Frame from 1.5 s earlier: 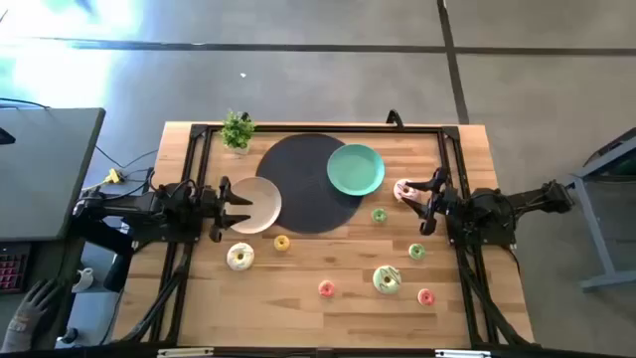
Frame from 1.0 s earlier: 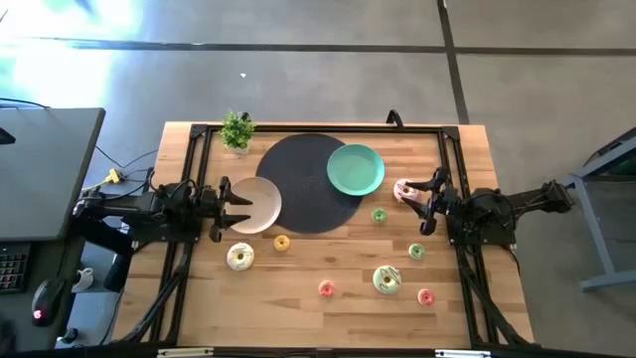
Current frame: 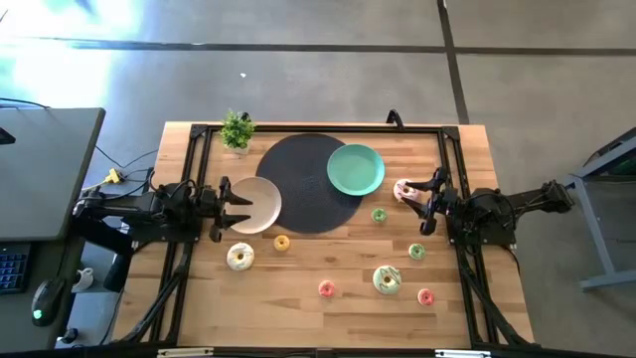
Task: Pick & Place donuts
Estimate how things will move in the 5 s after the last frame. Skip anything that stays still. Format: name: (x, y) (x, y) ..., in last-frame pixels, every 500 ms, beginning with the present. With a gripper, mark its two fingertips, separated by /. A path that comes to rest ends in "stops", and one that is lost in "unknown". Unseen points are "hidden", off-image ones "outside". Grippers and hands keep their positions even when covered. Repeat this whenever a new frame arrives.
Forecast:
large white donut: (240, 257) (240, 257) (240, 257) (240, 257) (240, 257) (240, 257) (240, 257) (240, 257) (240, 257) (241, 257) (243, 244)
robot's left gripper: (252, 205)/(251, 217) (252, 205)/(251, 217) (252, 205)/(251, 217) (249, 198)/(247, 209) (248, 194)/(247, 205) (238, 179)/(236, 190) (247, 224)/(246, 234) (231, 243)/(236, 254) (229, 246)/(235, 256) (230, 249)/(235, 258) (240, 254)/(240, 255)

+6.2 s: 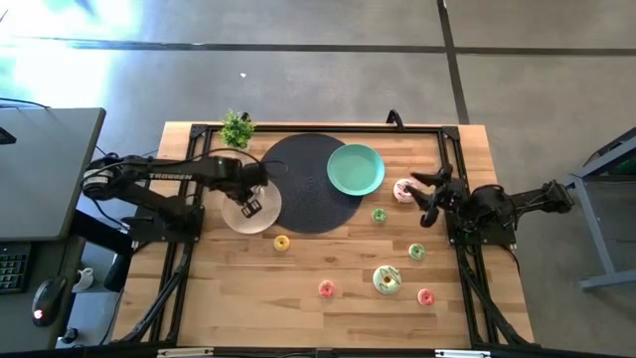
large pink donut: (405, 191) (405, 191) (405, 191) (405, 191) hidden hidden hidden (309, 187) (286, 188) (256, 190) (260, 191)
robot's left gripper: (245, 192)/(246, 193) (241, 182)/(246, 191) (264, 169)/(269, 179) (283, 163)/(287, 174) (282, 166)/(286, 177) (282, 172)/(286, 183) (282, 171)/(286, 181) (274, 164)/(278, 175) (257, 161)/(261, 172) stops
robot's right gripper: (406, 185)/(411, 174) (405, 189)/(409, 177) (395, 192)/(398, 180) (403, 208)/(409, 198) (404, 205)/(409, 194) (398, 197)/(405, 189) (395, 191)/(396, 190) (320, 193)/(320, 192) (271, 200)/(271, 199) (253, 201)/(253, 199) (264, 203)/(265, 198)

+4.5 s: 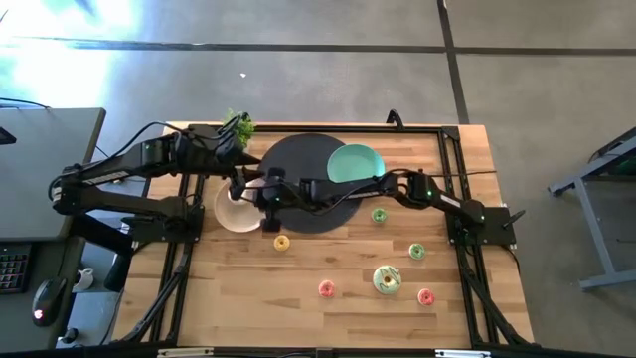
large mint green donut: (387, 279) (387, 279) (387, 279) (387, 279) (387, 279) (387, 279) (387, 279) (388, 280) (386, 281) (384, 282) (341, 207)
robot's right gripper: (253, 201)/(253, 199) (264, 203)/(265, 198) (266, 206)/(268, 196) (296, 215)/(295, 205) (364, 220)/(365, 211) (381, 279)/(381, 271) (382, 275)/(381, 268) (380, 276)/(379, 266) (390, 276)/(389, 264) (383, 276)/(382, 272) (348, 199)/(349, 197)

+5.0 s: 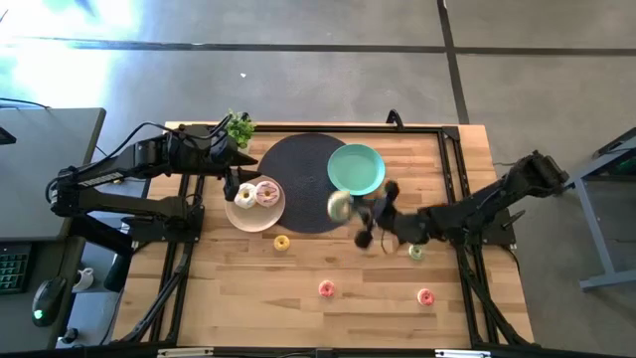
large mint green donut: (341, 207) (298, 205) (255, 204) (256, 209) (258, 214) stops
robot's right gripper: (348, 199)/(349, 197) (288, 192)/(289, 191) (260, 202)/(261, 201) (257, 215)/(260, 207) (282, 214)/(284, 203) (361, 217)/(363, 207) (383, 221)/(385, 211) (375, 220)/(377, 210) (376, 232)/(377, 222) (373, 220)/(373, 210) (379, 219)/(380, 210)

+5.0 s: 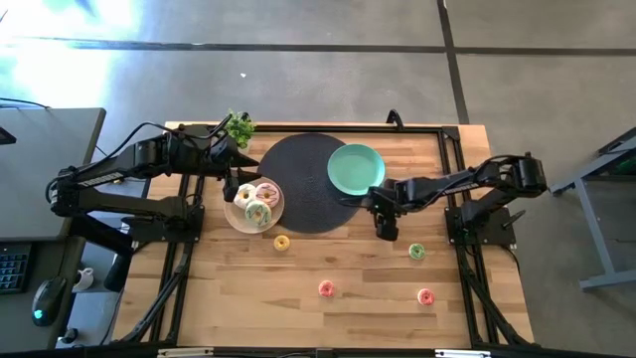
robot's right gripper: (379, 219)/(380, 210) (368, 215)/(368, 214) (356, 163)/(357, 162) (356, 163)/(358, 159) (360, 170)/(364, 161) (406, 235)/(409, 225) (420, 248)/(423, 239) (417, 251)/(419, 246) (352, 199)/(352, 199) (366, 164)/(366, 164) (369, 172)/(373, 167)

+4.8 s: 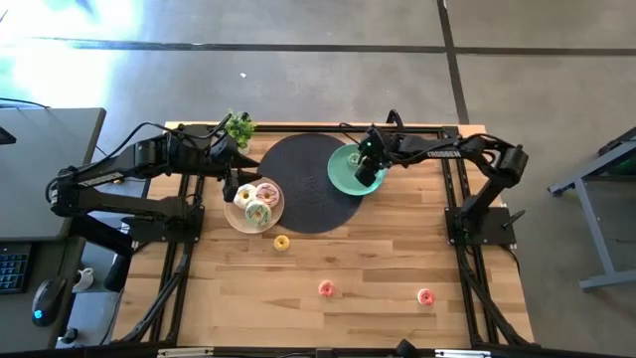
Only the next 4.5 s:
small green donut: hidden (369, 169) (368, 168) hidden hidden hidden (363, 184) stops
robot's left gripper: (259, 165)/(262, 175) (259, 165)/(262, 175) (263, 161)/(268, 171) (324, 167)/(327, 177) (355, 170)/(359, 179) (349, 173)/(354, 182) (348, 172)/(352, 182) (313, 150)/(316, 162) (294, 152)/(297, 164) (298, 161)/(300, 174)
robot's right gripper: (365, 165)/(368, 162) (371, 178)/(376, 172) (367, 172)/(372, 166) (366, 172)/(371, 167) (360, 178)/(365, 172) (355, 177)/(358, 170) (370, 184)/(374, 178) (402, 235)/(404, 228) (424, 282)/(425, 274) (427, 297)/(428, 289)

